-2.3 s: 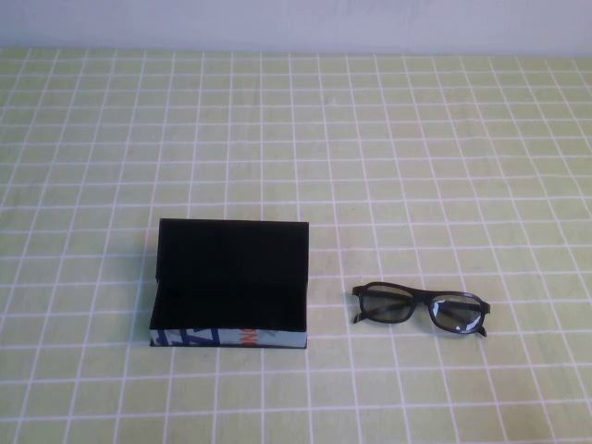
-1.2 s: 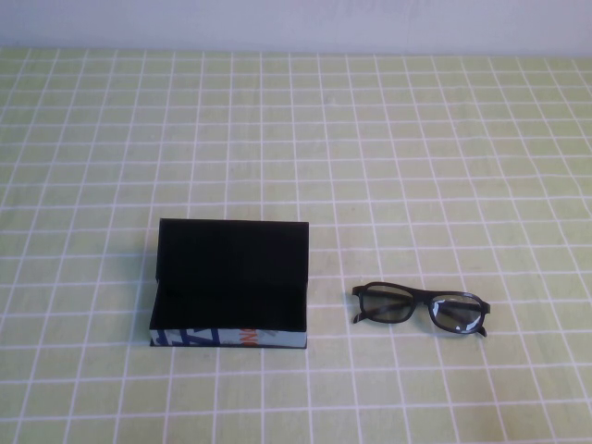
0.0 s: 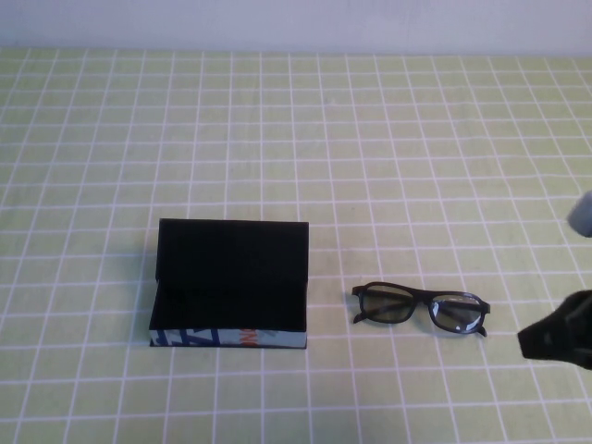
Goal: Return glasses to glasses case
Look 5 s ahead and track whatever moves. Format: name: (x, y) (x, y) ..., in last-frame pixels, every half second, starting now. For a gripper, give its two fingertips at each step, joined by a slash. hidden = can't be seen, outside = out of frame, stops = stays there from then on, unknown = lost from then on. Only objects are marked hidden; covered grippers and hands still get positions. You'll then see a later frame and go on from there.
black glasses: (421, 308) (421, 308) (421, 308) (421, 308) (413, 304) (405, 299) (342, 288) (248, 285) (227, 298) (230, 302) (232, 306)
robot's right gripper: (530, 345)/(530, 345) (425, 315)/(426, 315) (422, 305)/(426, 274) (417, 314)/(420, 284) (417, 313)/(420, 291) (424, 311)/(424, 305) (336, 291)/(336, 284) (234, 298)/(233, 292) (232, 310)/(232, 304) (232, 313)/(232, 306) (234, 319)/(234, 303)

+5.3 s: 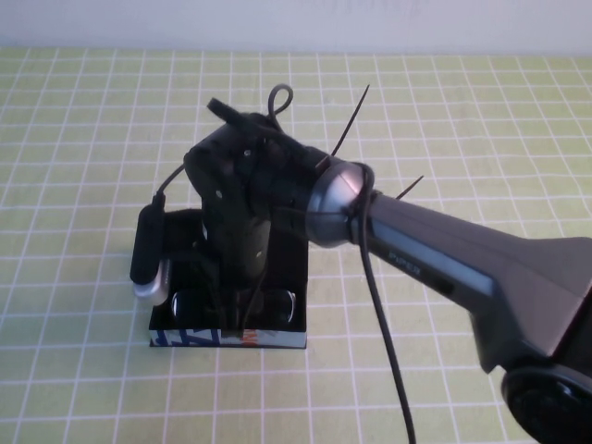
black glasses case: (230, 284) (230, 284) (230, 284) (230, 284) (230, 284) (231, 283) (233, 278) (234, 279) (235, 284) (230, 302) (228, 307)
robot's left gripper: outside outside outside outside (63, 371)/(63, 371) (193, 350)/(193, 350) (211, 341)/(211, 341) (212, 341)/(212, 341) (212, 341)/(212, 341) (212, 340)/(212, 340) (169, 326)/(169, 326)
robot's right gripper: (233, 313)/(234, 285) (253, 224)/(254, 220) (272, 195)/(272, 195) (275, 191)/(275, 191) (321, 166)/(321, 166) (312, 174)/(312, 174) (297, 154)/(297, 154) (291, 210)/(291, 210) (286, 237)/(286, 237) (243, 235)/(243, 235) (216, 279)/(216, 279)

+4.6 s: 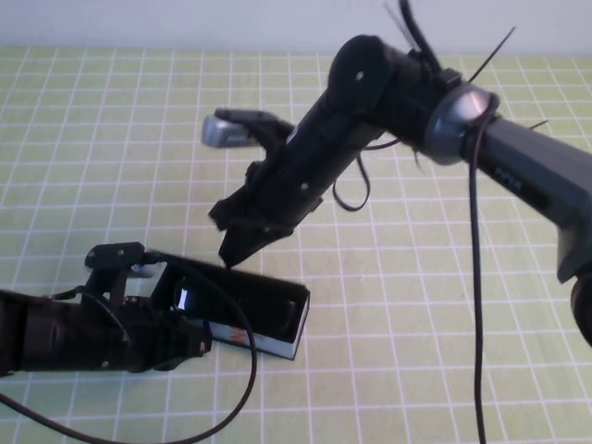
robot's left gripper: (211, 340)/(211, 340) (158, 320)/(158, 320) (11, 302)/(11, 302) outside outside stops
robot's right gripper: (229, 254)/(229, 254) (220, 282)/(220, 282) (221, 304)/(221, 304) (216, 221)/(216, 221) (290, 87)/(290, 87) (528, 293)/(528, 293) outside outside outside outside outside

